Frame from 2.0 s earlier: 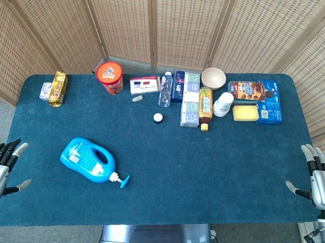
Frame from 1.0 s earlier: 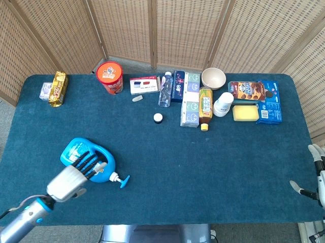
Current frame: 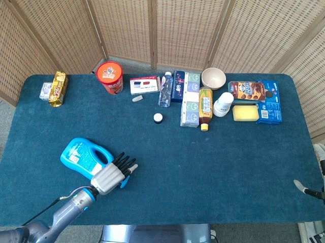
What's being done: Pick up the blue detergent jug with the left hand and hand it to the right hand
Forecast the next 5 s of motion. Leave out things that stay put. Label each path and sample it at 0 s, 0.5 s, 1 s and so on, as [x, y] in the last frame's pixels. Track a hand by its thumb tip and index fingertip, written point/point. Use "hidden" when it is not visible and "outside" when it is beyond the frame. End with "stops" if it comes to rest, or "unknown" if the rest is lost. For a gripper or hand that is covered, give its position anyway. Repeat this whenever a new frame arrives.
blue detergent jug: [90, 161] [90, 161] [82, 165] [84, 160] [89, 158] [93, 158] [101, 160] [114, 159] [137, 159] [149, 163] [155, 159]
left robot hand: [116, 183]/[138, 165] [118, 181]/[131, 169] [117, 178]/[124, 172] [110, 173]/[118, 167] [104, 167]/[110, 160] [100, 166]/[105, 159] [100, 161]/[103, 155] [111, 158]/[115, 152] [134, 158]/[138, 153] [150, 158]/[154, 153] [158, 152]/[162, 148]
right robot hand: [294, 180]/[314, 145] [294, 180]/[314, 144] [295, 179]/[317, 143] [293, 180]/[315, 144] [291, 180]/[311, 144] [289, 180]/[309, 145] [279, 181]/[296, 145] [255, 181]/[265, 142] [225, 177]/[227, 136] [211, 175]/[216, 136] [205, 177]/[211, 135]

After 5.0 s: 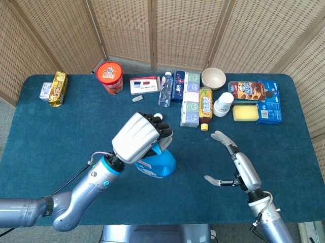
blue detergent jug: [155, 159] [165, 158] [172, 159] [177, 161] [182, 161] [181, 160] [179, 161] [178, 160] [180, 164] [185, 175] [188, 174]
left robot hand: [158, 152]/[162, 148] [168, 152]/[173, 148] [178, 152]/[182, 149] [185, 155]/[189, 151] [190, 159]/[194, 156] [187, 159]/[191, 155] [188, 161]/[192, 157] [191, 164]/[195, 161] [190, 163]/[193, 160] [189, 161]/[193, 150] [188, 161]/[206, 118]
right robot hand: [205, 177]/[211, 135] [199, 175]/[209, 131] [187, 178]/[198, 133] [178, 176]/[193, 133] [169, 172]/[193, 135] [183, 172]/[196, 130] [185, 172]/[196, 128] [183, 171]/[193, 127] [187, 167]/[190, 144] [193, 168]/[192, 149] [196, 167]/[194, 150]

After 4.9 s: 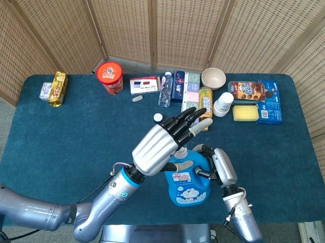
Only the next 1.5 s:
blue detergent jug: [187, 175] [193, 171] [216, 154] [230, 145]
left robot hand: [192, 162]/[212, 120] [172, 153]/[184, 107] [96, 134]/[93, 87] [27, 153]/[10, 112]
right robot hand: [195, 168]/[193, 150] [201, 164]/[200, 147] [224, 150]/[223, 133] [238, 142]/[238, 125]

